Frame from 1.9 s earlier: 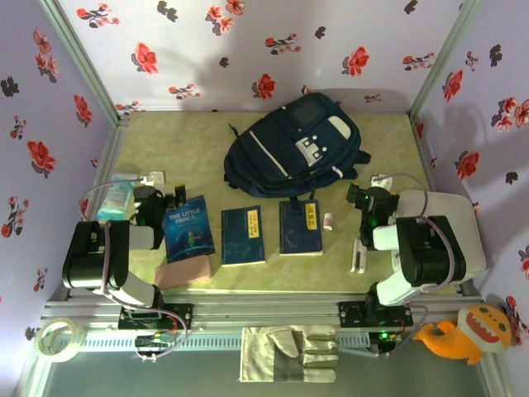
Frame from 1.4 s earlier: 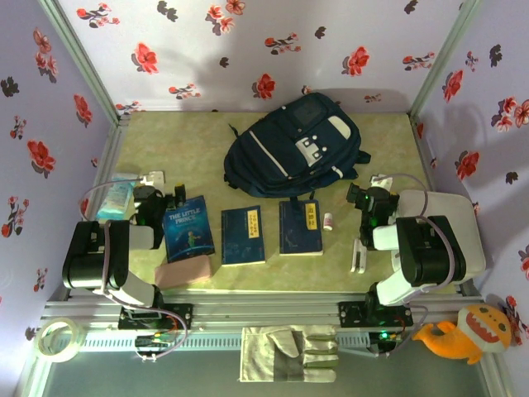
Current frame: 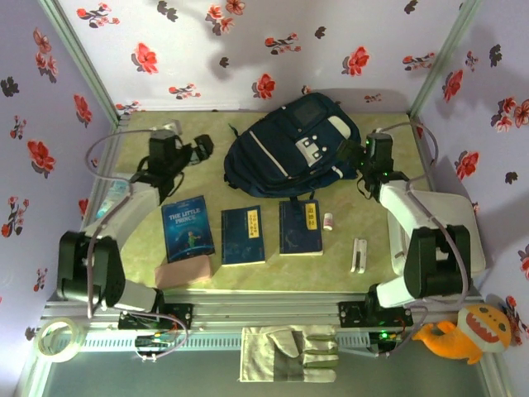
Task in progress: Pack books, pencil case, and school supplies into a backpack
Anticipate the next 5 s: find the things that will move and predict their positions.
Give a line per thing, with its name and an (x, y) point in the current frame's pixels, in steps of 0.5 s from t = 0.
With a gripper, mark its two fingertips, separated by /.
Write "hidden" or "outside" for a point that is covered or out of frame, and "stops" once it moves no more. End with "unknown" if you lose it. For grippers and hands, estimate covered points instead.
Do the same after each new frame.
navy blue backpack: (293, 147) (293, 147) (288, 145) (280, 143) (278, 141) (278, 140) (274, 136) (272, 136) stops
robot's left gripper: (182, 150)/(206, 139) (228, 174)/(243, 162) (230, 167)/(239, 160) (205, 157)/(215, 149) (201, 162)/(217, 152) (225, 174)/(245, 166) (245, 171)/(264, 169) (263, 175)/(273, 177) (264, 161)/(273, 162) (261, 157)/(269, 157) (261, 154)/(265, 154)
robot's right gripper: (347, 147)/(372, 159) (336, 154)/(357, 169) (323, 168)/(337, 179) (293, 169)/(305, 179) (295, 170)/(304, 184) (293, 172)/(294, 175) (287, 159)/(287, 159) (284, 152)/(284, 153) (280, 144)/(281, 145) (279, 139)/(280, 141) (279, 140)/(280, 141)

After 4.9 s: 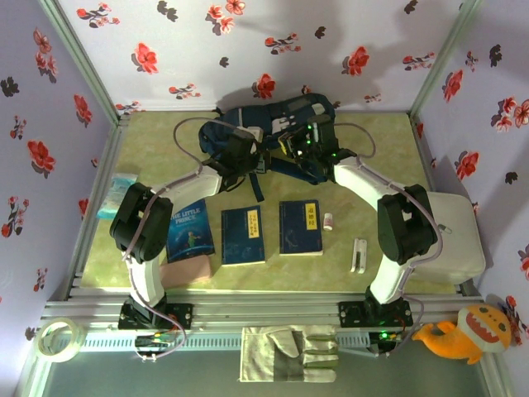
navy blue backpack: (269, 134) (269, 134) (270, 135) (278, 138) (282, 139) (286, 139) (287, 138) (287, 138) (287, 138) (289, 139) (292, 141)
robot's left gripper: (261, 155)/(266, 155) (263, 153)/(263, 153) (250, 159)/(250, 159) (229, 165)/(229, 165) (221, 162)/(225, 162) (242, 180)/(252, 181) (247, 172)/(256, 172) (244, 171)/(250, 171) (245, 171)/(247, 171) (236, 172)/(236, 172) (239, 174)/(239, 174)
robot's right gripper: (279, 140)/(280, 141) (279, 140)/(280, 141) (284, 144)/(284, 145) (298, 156)/(298, 156) (307, 164)/(308, 164) (305, 155)/(306, 156) (305, 152)/(305, 153) (305, 152)/(305, 152) (304, 151)/(305, 152) (313, 150)/(313, 151) (318, 156)/(319, 157)

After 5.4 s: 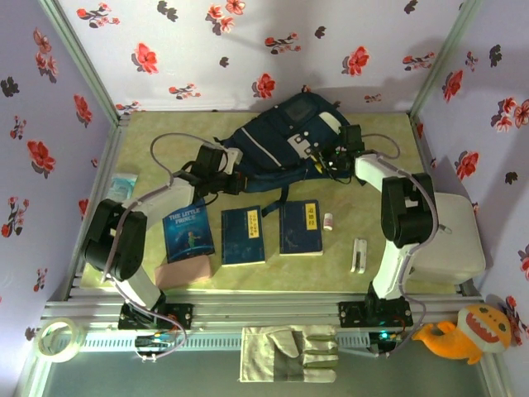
navy blue backpack: (291, 144) (292, 146) (293, 147) (285, 146) (285, 146) (292, 147) (298, 149) (299, 149) (299, 150) (293, 149) (278, 149)
robot's left gripper: (244, 181)/(244, 181) (253, 181)/(253, 181) (256, 183)/(256, 183) (247, 178)/(247, 178) (246, 188)/(246, 188) (250, 188)/(250, 188) (273, 185)/(273, 185) (271, 190)/(271, 190) (253, 189)/(253, 189) (241, 182)/(241, 182) (238, 186)/(238, 186)
robot's right gripper: (314, 156)/(317, 163) (328, 154)/(336, 172) (291, 172)/(298, 187) (275, 166)/(278, 171) (298, 167)/(299, 169) (313, 162)/(320, 169) (314, 170)/(323, 184) (308, 184)/(310, 188) (313, 186)/(314, 187) (316, 186)/(317, 187) (308, 168)/(309, 169)

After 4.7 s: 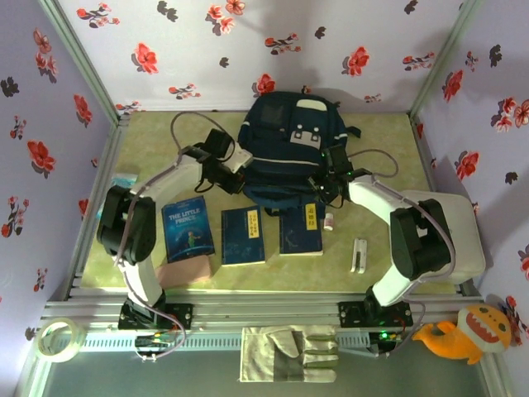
navy blue backpack: (290, 149) (269, 149) (269, 150) (269, 150) (269, 149) (269, 149) (269, 148) (262, 147) (253, 146) stops
robot's left gripper: (237, 184)/(237, 184) (242, 188)/(242, 188) (262, 190)/(262, 190) (266, 193)/(266, 193) (257, 194)/(257, 194) (235, 185)/(235, 185) (221, 170)/(221, 170) (195, 160)/(207, 160) (185, 168)/(206, 161) (229, 179)/(255, 173) (256, 196)/(279, 192)
robot's right gripper: (313, 183)/(314, 184) (313, 159)/(319, 165) (312, 169)/(323, 185) (297, 183)/(307, 202) (303, 191)/(306, 197) (309, 189)/(312, 193) (308, 187)/(311, 191) (267, 185)/(271, 190) (268, 173)/(284, 183) (304, 196)/(320, 202) (306, 212)/(322, 217)

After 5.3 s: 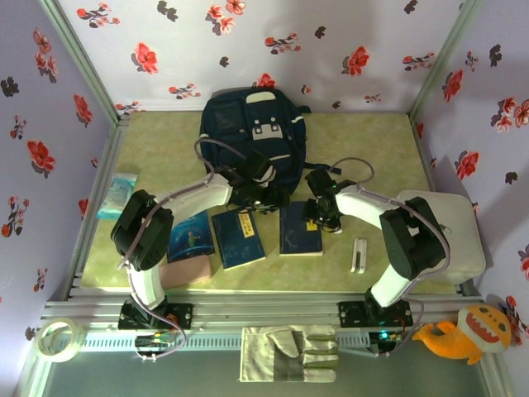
thick navy book with yellow label: (300, 227) (300, 228) (300, 229) (299, 229) (302, 225) (303, 203) (288, 169) (274, 161) (274, 158) (272, 153) (258, 128)
robot's left gripper: (267, 207)/(286, 204) (277, 221)/(288, 220) (279, 223)/(285, 223) (279, 223)/(285, 223) (277, 219)/(287, 220) (260, 176)/(279, 176) (252, 166)/(272, 158) (259, 165)/(275, 155) (263, 154)/(268, 149) (262, 149)/(262, 148) (243, 126)/(244, 125)
robot's right gripper: (307, 219)/(323, 223) (308, 219)/(322, 223) (305, 217)/(318, 221) (311, 218)/(317, 220) (315, 216)/(315, 216) (317, 187)/(318, 187) (302, 155)/(302, 155) (289, 146)/(289, 146) (295, 142)/(295, 143) (292, 139)/(305, 150) (279, 143)/(289, 159)

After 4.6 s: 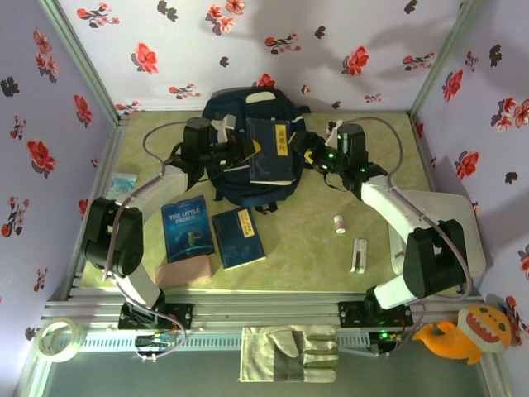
thick navy book with yellow label: (270, 151) (255, 122) (255, 108) (253, 109) (264, 129) (301, 150) (321, 163) (324, 164) (333, 161) (341, 160) (322, 163)
robot's left gripper: (258, 146)/(259, 146) (242, 122)/(243, 121) (242, 109)/(242, 108) (241, 110)/(241, 109) (235, 133)/(243, 122) (230, 143)/(256, 145) (252, 165)/(267, 179) (252, 167)/(261, 177) (257, 171)/(259, 174) (257, 153)/(258, 153) (263, 126)/(264, 127)
robot's right gripper: (291, 140)/(305, 153) (274, 141)/(282, 159) (268, 123)/(268, 142) (271, 122)/(269, 129) (279, 136)/(279, 138) (318, 157)/(319, 158) (327, 167)/(328, 169) (330, 171)/(332, 172) (333, 169)/(334, 171) (351, 169)/(352, 171) (331, 172)/(332, 173)

